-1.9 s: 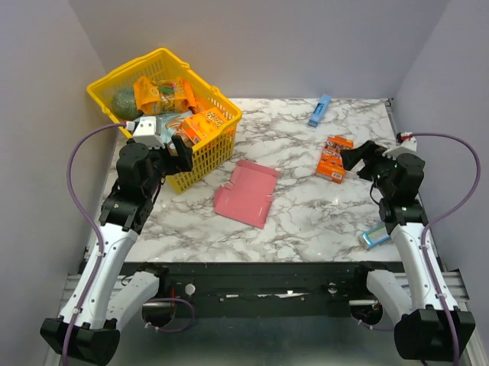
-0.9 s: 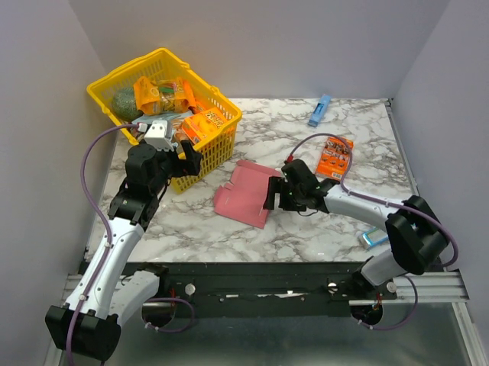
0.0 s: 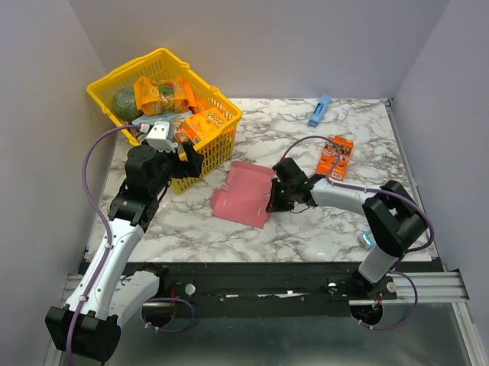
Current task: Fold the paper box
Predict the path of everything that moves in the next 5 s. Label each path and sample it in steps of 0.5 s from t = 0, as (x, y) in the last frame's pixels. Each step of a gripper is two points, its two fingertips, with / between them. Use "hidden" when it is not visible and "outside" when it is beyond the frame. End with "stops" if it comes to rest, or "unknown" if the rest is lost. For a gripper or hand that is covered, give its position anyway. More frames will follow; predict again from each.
pink paper box: (244, 194) (253, 198) (254, 223) (254, 229) (252, 221) (252, 197) (254, 187) (254, 186) (253, 185) (258, 184) (265, 188)
light blue flat carton: (376, 236) (376, 236) (376, 236) (376, 236) (376, 236) (376, 236) (386, 232) (390, 231) (390, 231) (384, 234) (377, 236)
robot's left gripper: (176, 152)/(202, 154) (204, 156)/(224, 168) (221, 169)/(236, 187) (231, 184)/(241, 199) (241, 201)/(241, 201) (230, 178)/(230, 178) (229, 172)/(229, 172) (229, 172)/(229, 172) (228, 172)/(228, 172) (227, 171)/(227, 171) (206, 164)/(223, 174)
robot's right gripper: (268, 210)/(269, 210) (281, 199)/(281, 199) (283, 214)/(283, 214) (283, 217)/(283, 217) (283, 210)/(284, 210) (293, 184)/(315, 176) (286, 193)/(298, 187) (286, 190)/(291, 186) (287, 188)/(288, 187) (285, 187)/(285, 187) (290, 188)/(290, 188)

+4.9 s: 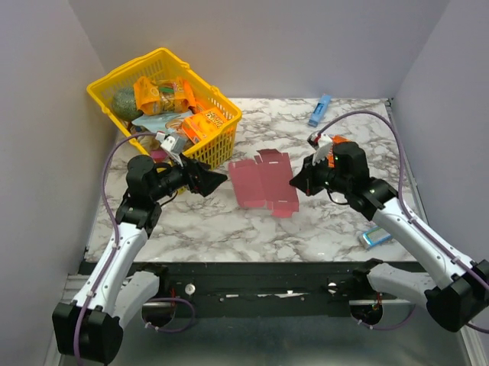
pink paper box: (264, 183) (269, 208) (269, 221) (265, 218) (263, 219) (264, 216) (270, 215) (274, 219) (274, 222) stops
robot's left gripper: (211, 165)/(226, 175) (218, 178)/(238, 188) (227, 177)/(246, 184) (230, 180)/(247, 186) (239, 181)/(256, 185) (237, 180)/(254, 189) (230, 200)/(243, 202) (243, 215)/(246, 215) (248, 215)/(249, 215) (239, 209)/(254, 211) (236, 198)/(253, 197)
robot's right gripper: (291, 182)/(291, 182) (295, 207)/(295, 207) (292, 205)/(292, 205) (287, 201)/(287, 201) (282, 198)/(282, 198) (281, 197)/(281, 197) (290, 189)/(290, 189) (289, 194)/(289, 194) (281, 203)/(281, 203) (275, 209)/(275, 209) (273, 212)/(273, 212)

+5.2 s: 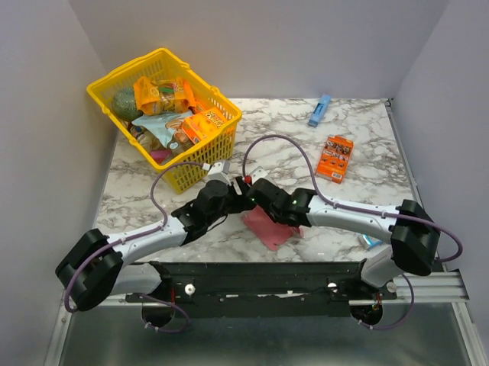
pink paper box: (271, 225) (267, 230) (267, 230) (267, 229) (267, 229) (267, 229) (267, 229) (267, 229) (268, 233) (264, 246) (265, 255)
light blue flat carton: (377, 237) (377, 237) (377, 237) (377, 237) (377, 237) (377, 237) (377, 237) (377, 237) (383, 234) (387, 232) (387, 232)
robot's left gripper: (242, 196)/(259, 193) (239, 199)/(252, 191) (244, 197)/(254, 191) (248, 203)/(255, 199) (246, 202)/(258, 194) (250, 200)/(259, 190) (253, 194)/(257, 190) (257, 193)/(257, 193) (245, 204)/(254, 195) (230, 196)/(247, 206) (241, 216)/(250, 228)
robot's right gripper: (275, 209)/(275, 209) (273, 212)/(273, 212) (273, 212)/(273, 212) (273, 210)/(273, 210) (273, 209)/(273, 209) (273, 210)/(273, 210) (273, 210)/(273, 210) (273, 210)/(273, 210) (275, 210)/(275, 210) (269, 225)/(269, 225) (270, 232)/(270, 232)

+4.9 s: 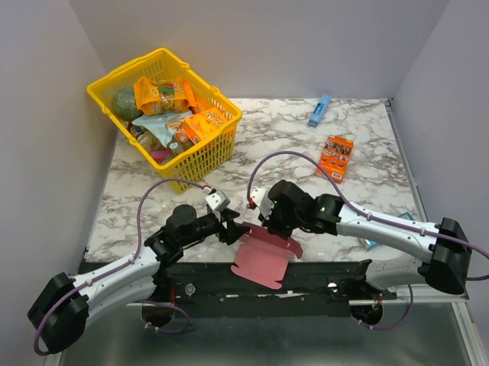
pink paper box: (265, 255) (265, 255) (268, 258) (268, 239) (269, 231) (271, 233) (272, 235) (274, 237) (275, 234) (276, 229) (276, 226)
robot's left gripper: (240, 214)/(250, 226) (243, 219)/(249, 227) (247, 227)/(248, 228) (243, 219)/(243, 219) (241, 217)/(241, 217) (244, 221)/(244, 221) (246, 222)/(246, 222) (247, 223)/(247, 223) (248, 224)/(248, 224) (240, 215)/(254, 232) (240, 213)/(251, 224)
robot's right gripper: (269, 231)/(269, 231) (269, 232)/(269, 232) (271, 233)/(271, 233) (271, 212)/(288, 200) (265, 200)/(282, 205) (264, 194)/(274, 202) (268, 201)/(277, 210) (269, 202)/(275, 209) (271, 206)/(272, 207) stops

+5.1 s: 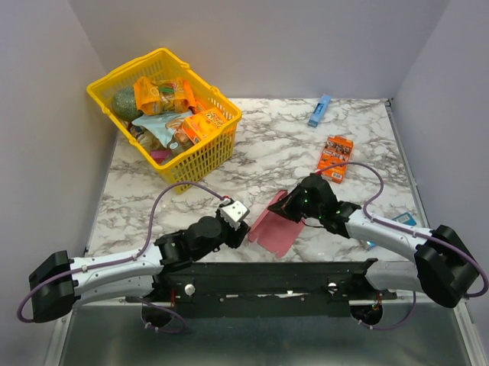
pink paper box: (276, 226) (276, 226) (277, 224) (277, 223) (273, 214) (272, 214) (273, 217) (272, 218) (274, 217) stops
robot's left gripper: (240, 217)/(250, 227) (241, 220)/(251, 229) (248, 221)/(256, 230) (251, 222)/(260, 231) (252, 223)/(260, 231) (244, 218)/(260, 234) (244, 219)/(259, 234) (245, 217)/(258, 232) (247, 219)/(259, 233) (249, 217)/(261, 230) (254, 209)/(265, 223)

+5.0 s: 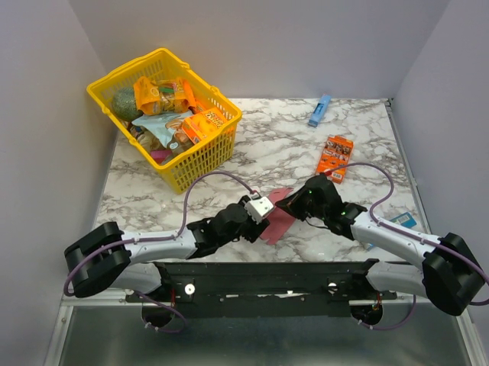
robot's left gripper: (253, 210)/(265, 223) (260, 210)/(267, 220) (264, 212)/(266, 216) (261, 205)/(261, 205) (258, 206)/(258, 206) (256, 209)/(256, 209) stops
robot's right gripper: (277, 204)/(277, 204) (276, 204)/(276, 204) (277, 204)/(277, 204) (282, 203)/(292, 210) (255, 230)/(267, 225) (248, 240)/(260, 232) (251, 240)/(263, 232) (259, 238)/(264, 235) (269, 233)/(270, 232) (269, 231)/(270, 231) (276, 231)/(278, 230)

